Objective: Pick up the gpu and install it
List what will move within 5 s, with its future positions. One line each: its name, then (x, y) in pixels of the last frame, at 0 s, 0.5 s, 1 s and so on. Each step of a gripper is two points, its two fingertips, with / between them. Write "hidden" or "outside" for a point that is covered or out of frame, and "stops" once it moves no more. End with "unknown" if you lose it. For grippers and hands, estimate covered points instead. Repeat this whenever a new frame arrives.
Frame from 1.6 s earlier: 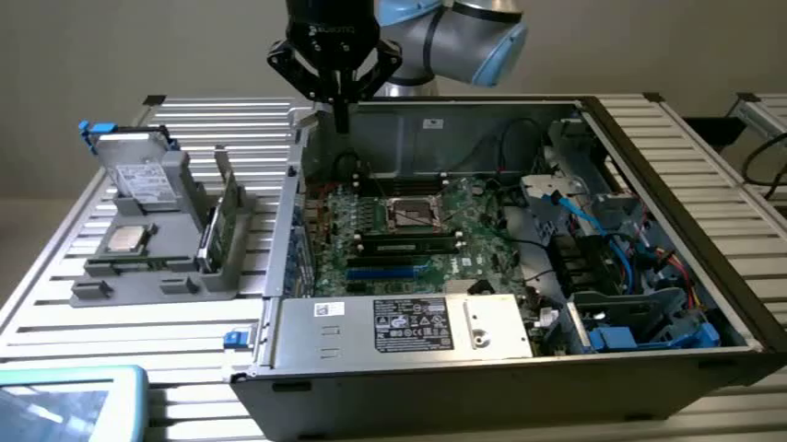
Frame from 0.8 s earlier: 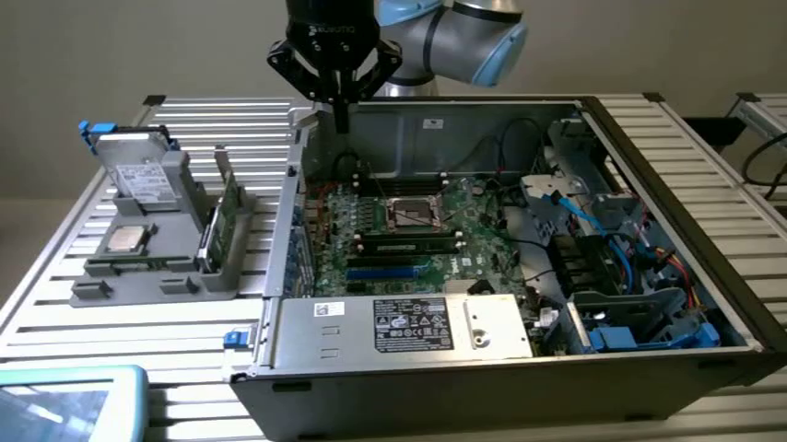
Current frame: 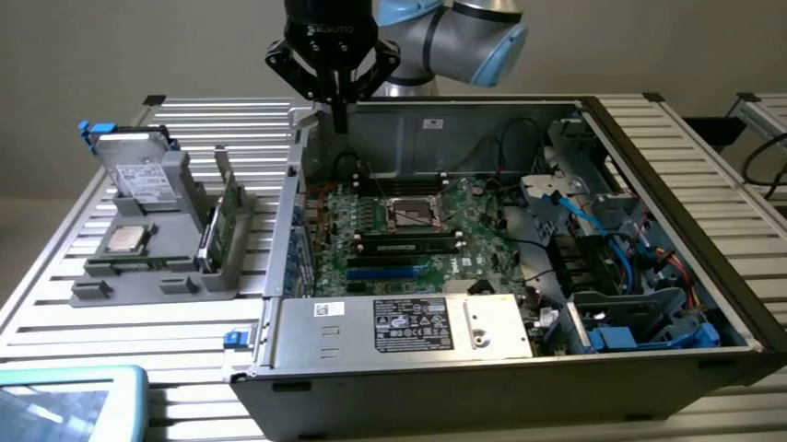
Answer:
gripper: (340, 127)/(339, 127) (330, 129)/(329, 129) (313, 131)/(313, 131) (294, 133)/(294, 133) (275, 135)/(274, 135) (255, 137)/(255, 137) (235, 139)/(235, 139) (219, 140)/(218, 140) (198, 140)/(198, 140) (177, 141)/(176, 141) (162, 142)/(161, 142)

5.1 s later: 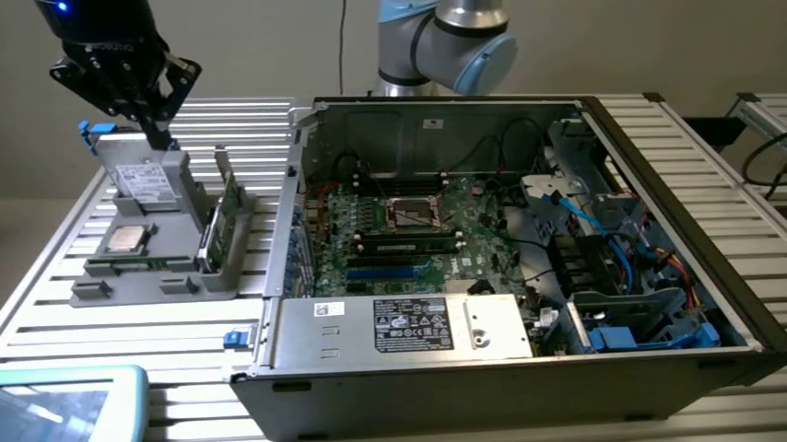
gripper: (161, 142)/(161, 142) (161, 145)/(160, 145) (161, 145)/(160, 145) (161, 146)/(161, 146) (161, 146)/(161, 146) (160, 146)/(160, 146) (161, 146)/(160, 146) (164, 147)/(164, 147) (167, 149)/(163, 149) (178, 153)/(157, 153) (186, 159)/(156, 158)

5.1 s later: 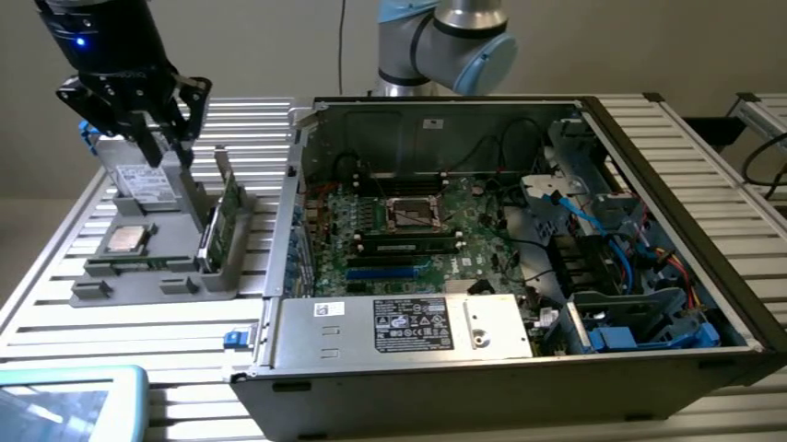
gripper: (186, 160)/(156, 159) (188, 163)/(159, 162) (191, 166)/(162, 164) (194, 171)/(166, 169) (196, 177)/(168, 175) (198, 181)/(170, 180) (201, 186)/(172, 185) (207, 190)/(173, 190) (210, 194)/(176, 195) (212, 194)/(179, 195) (214, 198)/(181, 199)

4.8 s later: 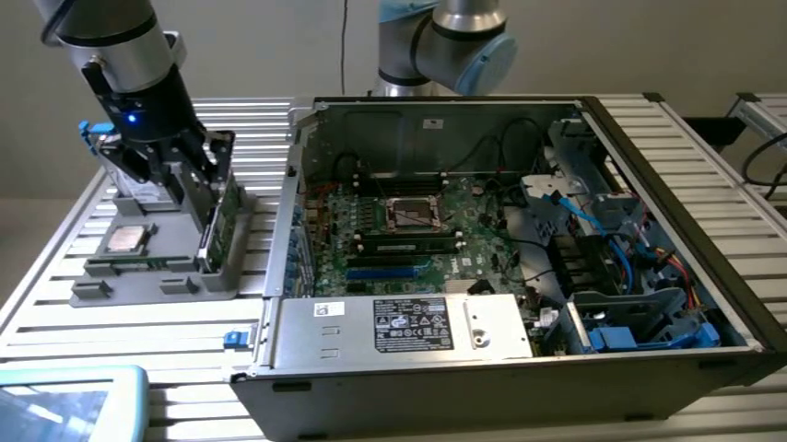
gripper: (213, 196)/(180, 197) (214, 201)/(182, 201) (215, 202)/(183, 202) (217, 205)/(185, 206) (220, 208)/(188, 209) (221, 211)/(190, 212) (223, 216)/(192, 216) (226, 220)/(195, 220) stops

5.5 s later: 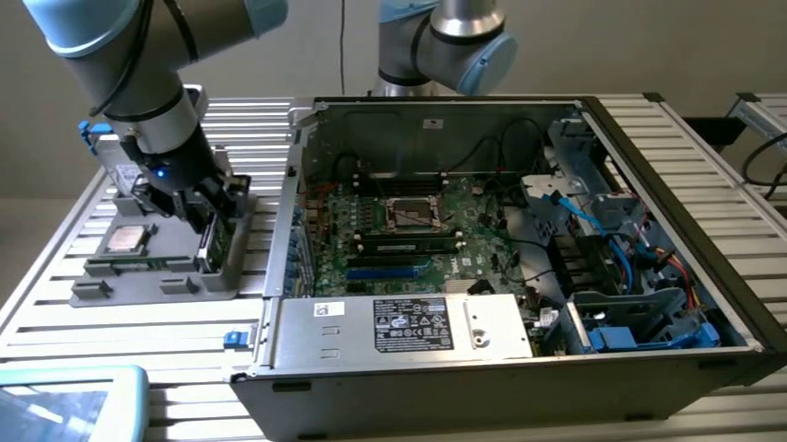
green graphics card: (220, 225) (220, 225) (220, 225) (219, 225) (219, 225) (216, 219) (213, 212) (210, 205) (207, 196) (205, 183) (203, 170)
gripper: (230, 227)/(201, 226) (230, 228)/(201, 227) (231, 228)/(201, 228) (226, 229)/(207, 228) (223, 229)/(210, 229) (222, 226)/(209, 226) (219, 218)/(206, 218) (216, 210)/(202, 209) (211, 198)/(197, 198) (205, 185)/(191, 185) (200, 171)/(185, 171)

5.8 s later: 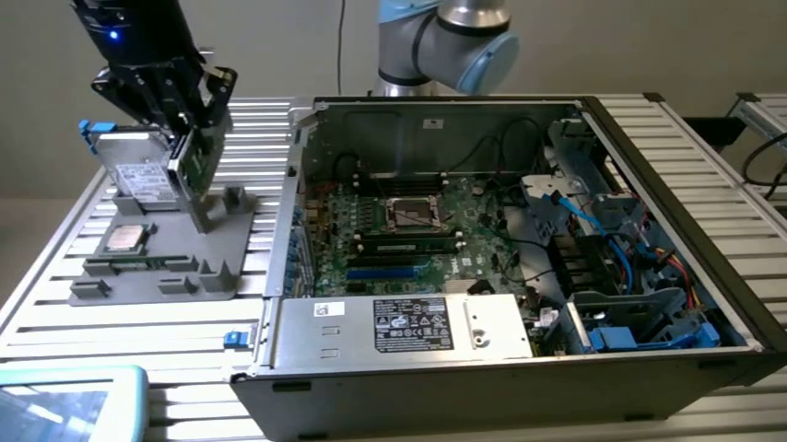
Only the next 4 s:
green graphics card: (199, 150) (212, 133) (224, 116) (240, 104) (261, 99) (282, 97) (303, 96) (324, 96) (347, 96)
gripper: (205, 147)/(190, 146) (215, 130)/(199, 129) (229, 112)/(212, 111) (247, 100)/(230, 99) (269, 95)/(251, 95) (290, 93)/(273, 93) (312, 93)/(295, 92) (334, 93)/(317, 92) (355, 92)/(338, 92)

